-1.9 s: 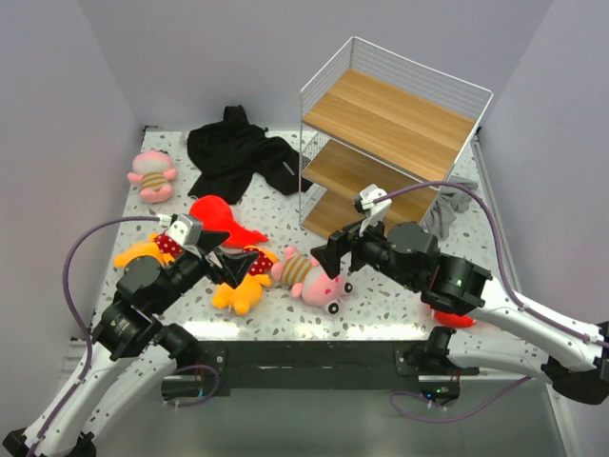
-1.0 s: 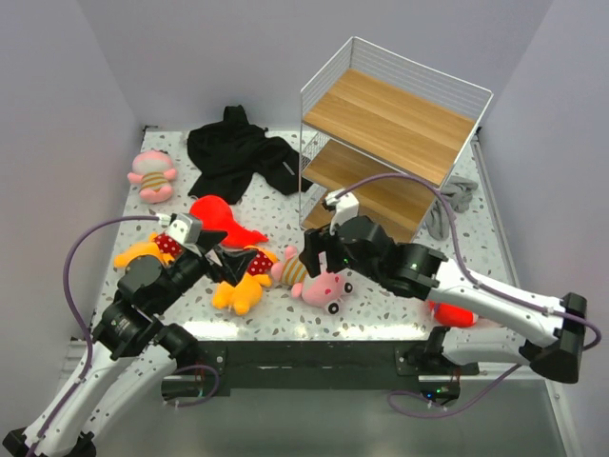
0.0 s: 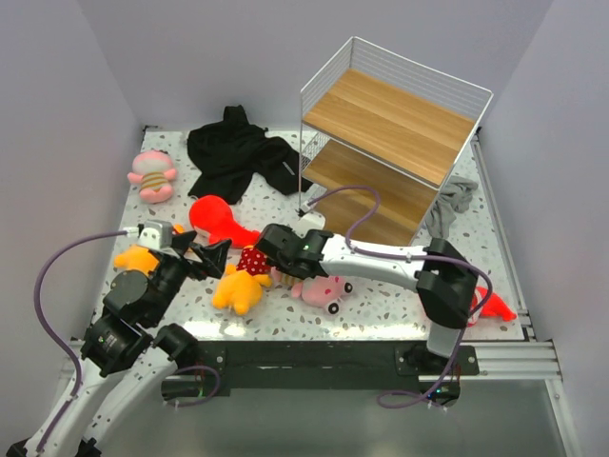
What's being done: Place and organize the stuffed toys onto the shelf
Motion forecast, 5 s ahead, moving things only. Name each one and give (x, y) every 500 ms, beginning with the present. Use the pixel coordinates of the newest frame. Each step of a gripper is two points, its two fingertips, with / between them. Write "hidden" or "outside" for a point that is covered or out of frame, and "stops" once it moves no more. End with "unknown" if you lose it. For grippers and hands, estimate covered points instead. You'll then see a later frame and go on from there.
pink striped plush toy: (310, 281) (310, 284) (317, 277) (323, 271) (325, 269) (320, 271) (311, 279) (311, 280) (300, 275) (293, 213) (327, 123)
robot's right gripper: (275, 259)/(293, 265) (282, 273)/(293, 274) (294, 291)/(305, 284) (290, 286)/(308, 280) (295, 287)/(306, 283) (296, 288)/(296, 288) (297, 310)/(298, 308) (285, 314)/(299, 302) (296, 302)/(296, 302) (283, 248)/(283, 248) (327, 167)/(327, 167)

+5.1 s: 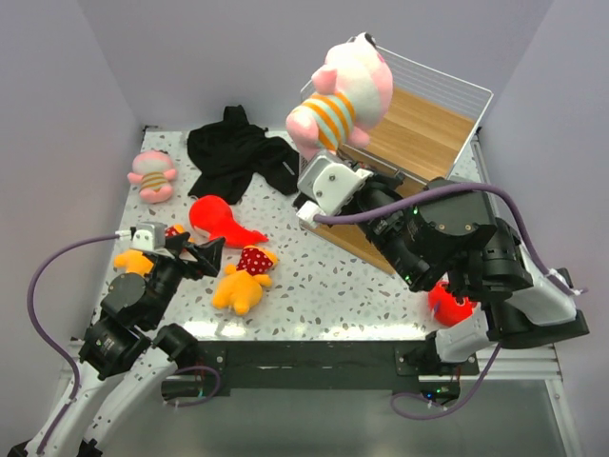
pink striped plush toy: (343, 97) (382, 78) (348, 96) (347, 93) (354, 86) (354, 86) (354, 86) (354, 86) (354, 86) (356, 86) (349, 91)
robot's left gripper: (189, 232)/(222, 236) (189, 232)/(223, 236) (190, 232)/(223, 236) (190, 232)/(223, 236) (190, 232)/(223, 236) (190, 232)/(224, 236) (208, 226)/(241, 226) (199, 206)/(231, 198) (201, 204)/(233, 197) (202, 209)/(234, 202) (202, 209)/(234, 202)
robot's right gripper: (336, 148)/(336, 148) (364, 118)/(364, 118) (354, 131)/(354, 131) (356, 125)/(359, 121) (365, 118)/(367, 114) (351, 127)/(365, 105) (360, 126)/(376, 106) (351, 132)/(366, 112) (362, 121)/(371, 111) (369, 113)/(372, 109) (353, 124)/(357, 120)

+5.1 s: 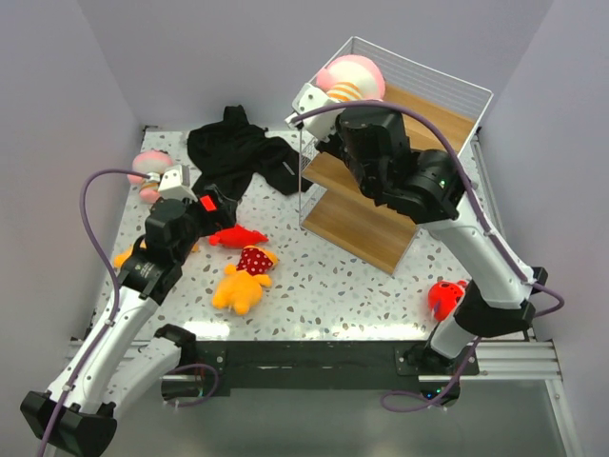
pink striped plush toy: (152, 175) (152, 175) (152, 175) (152, 175) (152, 175) (152, 175) (155, 168) (165, 122) (190, 121) (205, 142) (209, 147)
robot's left gripper: (202, 209)/(234, 202) (202, 209)/(234, 202) (196, 193)/(228, 183) (133, 191)/(152, 166) (142, 203)/(156, 179) (144, 200)/(153, 183) (151, 183)/(151, 183) (157, 135)/(157, 135) (175, 142)/(175, 142) (187, 166)/(187, 166) (192, 173)/(192, 173)
robot's right gripper: (353, 123)/(356, 119) (354, 119)/(360, 112) (337, 133)/(360, 106) (349, 180)/(375, 146) (335, 209)/(355, 175) (338, 214)/(358, 179) (339, 211)/(360, 178) (348, 192)/(371, 159) (268, 175)/(289, 141) (212, 202)/(227, 162) (200, 192)/(205, 176)

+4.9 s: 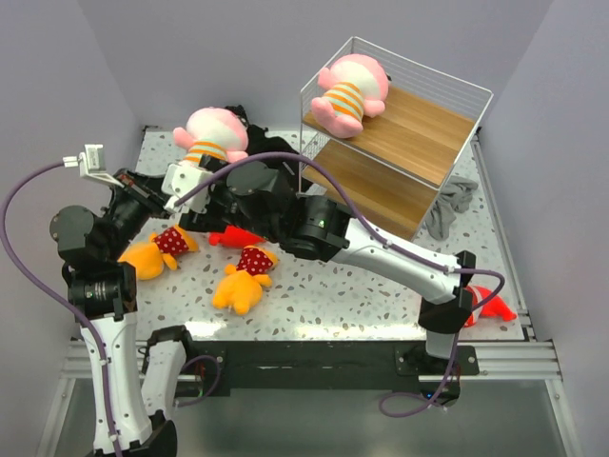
pink striped plush toy: (209, 145) (208, 152) (203, 152) (211, 153) (261, 83) (363, 65) (426, 86) (430, 116) (428, 128) stops
robot's left gripper: (192, 172)/(192, 172) (192, 174)/(192, 174) (192, 174)/(192, 174) (182, 172)/(199, 169) (177, 182)/(197, 170) (184, 192)/(205, 179) stops
robot's right gripper: (196, 203)/(207, 169) (206, 186)/(212, 169) (214, 177)/(221, 163) (224, 169)/(225, 169) (295, 94)/(296, 93) (371, 78)/(371, 77) (444, 111)/(445, 111) (418, 144)/(418, 144) (423, 152)/(428, 148) (422, 155)/(440, 141) (412, 158)/(441, 134)

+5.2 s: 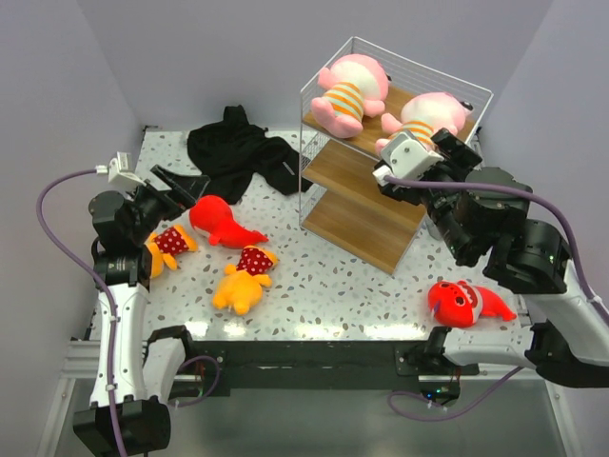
red shark plush toy: (223, 223) (223, 223) (223, 223) (223, 223) (222, 222) (214, 202) (223, 215) (233, 229) (250, 237) (272, 255) (276, 237)
robot's left gripper: (186, 189)/(206, 177) (185, 189)/(205, 177) (172, 215)/(189, 192) (175, 233)/(193, 211) (203, 234)/(211, 222) (198, 203)/(198, 203) (209, 217)/(209, 217) (206, 224)/(219, 218) (198, 207)/(218, 199) (214, 215)/(231, 212) (228, 223)/(241, 227)
robot's right gripper: (407, 158)/(438, 130) (396, 152)/(429, 121) (279, 194)/(292, 173) (270, 265)/(276, 254) (265, 278)/(272, 264) (250, 271)/(267, 247) (230, 266)/(236, 240) (233, 241)/(233, 241) (271, 268)/(271, 268) (278, 267)/(278, 267) (279, 251)/(279, 251)

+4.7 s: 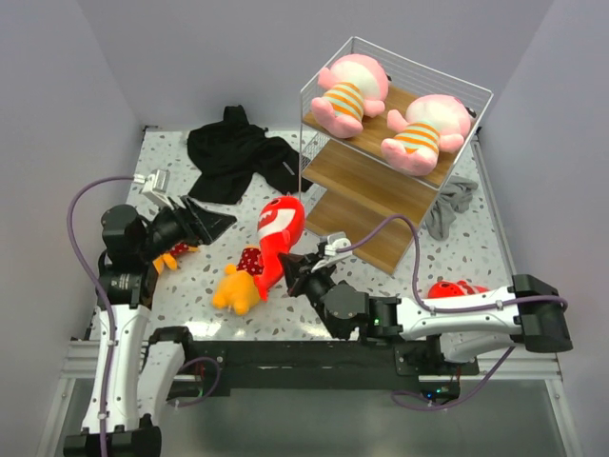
red shark plush toy: (278, 240) (275, 234) (273, 231) (278, 231) (277, 226) (310, 230) (335, 217) (359, 204) (378, 197) (387, 195) (394, 193)
robot's left gripper: (219, 217)/(234, 217) (233, 227)/(246, 232) (240, 230)/(251, 236) (266, 237)/(266, 237) (263, 227)/(263, 227) (299, 240)/(299, 240) (329, 226)/(329, 226) (352, 212)/(352, 212) (372, 202)/(372, 202) (382, 199)/(383, 199) (375, 188)/(393, 206)
robot's right gripper: (281, 254)/(281, 254) (275, 248)/(275, 248) (274, 246)/(274, 246) (272, 247)/(272, 247) (281, 260)/(314, 243) (302, 265)/(327, 223) (320, 278)/(337, 224) (356, 267)/(373, 210) (372, 267)/(388, 211) stops

